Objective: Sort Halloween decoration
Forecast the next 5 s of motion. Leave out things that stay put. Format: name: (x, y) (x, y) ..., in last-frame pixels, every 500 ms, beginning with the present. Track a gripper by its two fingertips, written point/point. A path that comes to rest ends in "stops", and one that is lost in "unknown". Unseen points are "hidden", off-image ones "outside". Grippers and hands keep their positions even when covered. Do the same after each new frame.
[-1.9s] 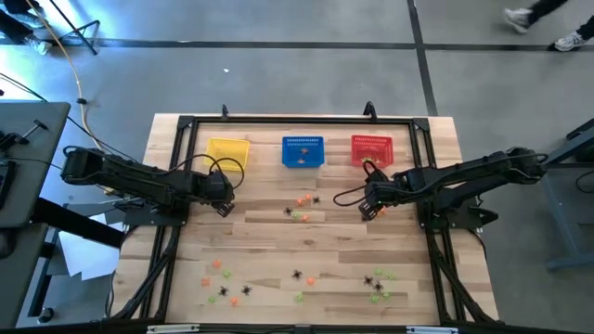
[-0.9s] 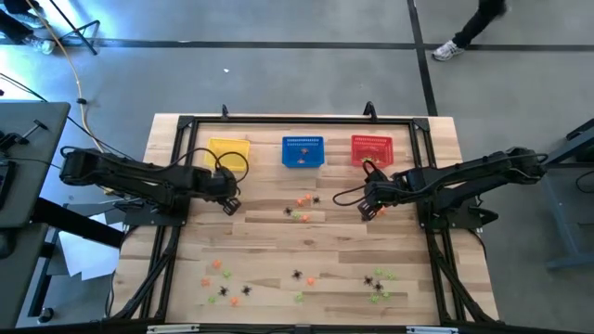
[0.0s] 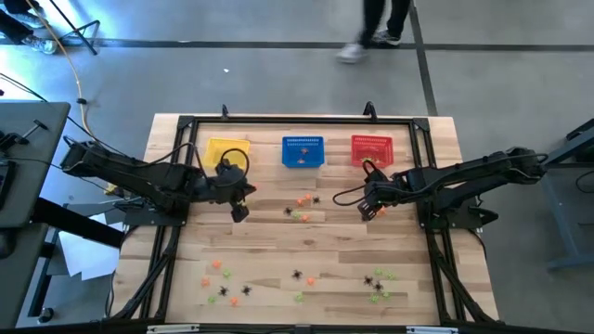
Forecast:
orange toy spider: (256, 186) (270, 174) (286, 152) (294, 141) (293, 148) (293, 156) (292, 161) stops
robot's left gripper: (256, 189)/(256, 189) (268, 176)/(268, 176) (289, 151)/(289, 151) (292, 144)/(292, 144) (291, 153)/(291, 153) (291, 151)/(293, 154) (290, 171)/(291, 175) (257, 237)/(258, 242) (277, 255)/(276, 260) (294, 261)/(293, 267) (296, 268)/(293, 277)

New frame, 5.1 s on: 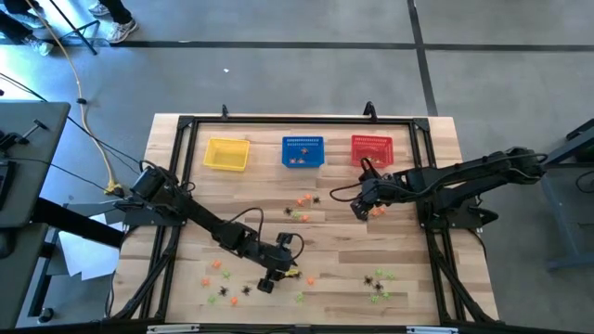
robot's left gripper: (296, 268)/(293, 278) (298, 268)/(293, 280) (299, 271)/(294, 282) (300, 268)/(296, 278) (295, 266)/(293, 272) (293, 269)/(293, 269) (285, 248)/(285, 248) (256, 196)/(256, 196) (234, 155)/(234, 155) (229, 151)/(229, 151) (230, 150)/(231, 151)

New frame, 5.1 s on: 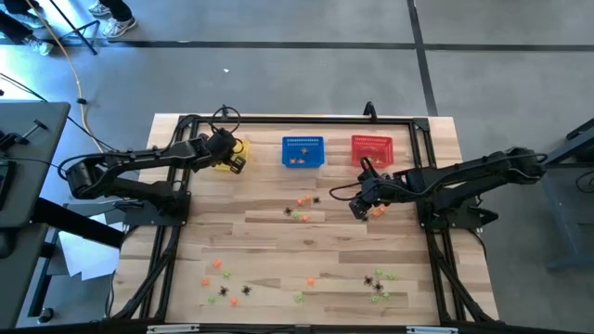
black toy spider: (288, 212) (288, 212) (288, 212) (288, 212) (288, 212) (288, 212) (288, 211) (289, 210) (284, 203) (280, 198) hidden
robot's left gripper: (231, 151)/(231, 151) (230, 151)/(235, 154) (242, 155)/(248, 160) (277, 190)/(280, 198) (284, 201)/(286, 208) (287, 207)/(289, 214) (286, 208)/(288, 215) (285, 210)/(285, 210) (285, 206)/(285, 206) (264, 183)/(264, 183) (223, 155)/(223, 155)

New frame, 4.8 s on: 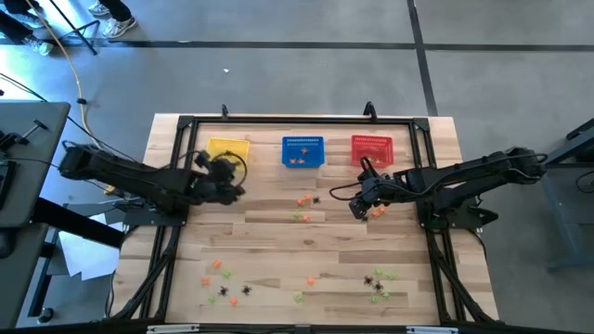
robot's left gripper: (234, 164)/(234, 164) (225, 151)/(225, 151) (228, 152)/(229, 153) (226, 151)/(231, 154) (255, 164)/(257, 167) (287, 198)/(287, 204) (297, 209)/(297, 214) (296, 212)/(296, 217) (296, 209)/(297, 215) (295, 213)/(295, 218) (294, 214)/(294, 220)

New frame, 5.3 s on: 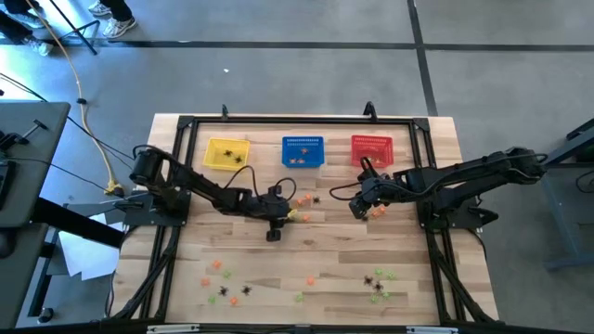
green toy spider: (297, 215) (297, 215) (298, 215) (301, 215) (302, 213) (302, 211) (302, 207) stops
robot's left gripper: (293, 213)/(293, 221) (294, 211)/(294, 220) (298, 212)/(299, 220) (298, 214)/(298, 215) (300, 214)/(300, 214) (299, 211)/(299, 211) (301, 209)/(301, 209) (301, 209)/(301, 209) (302, 208)/(302, 208) (302, 206)/(302, 206) (303, 203)/(303, 203)
robot's right gripper: (351, 200)/(356, 196) (351, 200)/(356, 196) (351, 200)/(356, 196) (351, 200)/(356, 196) (351, 200)/(356, 196) (351, 200)/(356, 196) (351, 200)/(356, 196) (350, 198)/(354, 193) (343, 188)/(348, 185) (313, 191)/(316, 188) (302, 199)/(304, 197)

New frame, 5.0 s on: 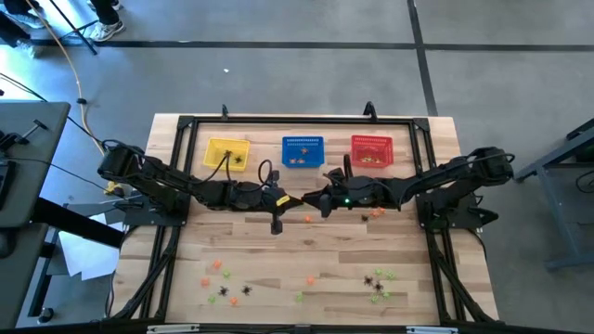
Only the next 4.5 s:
green toy spider: (304, 203) (304, 204) (303, 201) (303, 203) hidden hidden hidden (292, 173) stops
robot's left gripper: (303, 203)/(303, 203) (303, 204)/(303, 204) (303, 199)/(303, 199) (302, 199)/(302, 199) (292, 208)/(292, 208) (292, 210)/(292, 210) (286, 211)/(286, 211) (286, 211)/(286, 211) (284, 211)/(284, 211) (276, 207)/(276, 207)
robot's right gripper: (302, 199)/(304, 197) (302, 197)/(305, 194) (303, 205)/(305, 204) (303, 206)/(306, 204) (319, 216)/(322, 213) (305, 228)/(307, 222) (307, 224)/(308, 217) (308, 223)/(309, 219) (313, 221)/(313, 221) (310, 198)/(310, 198)

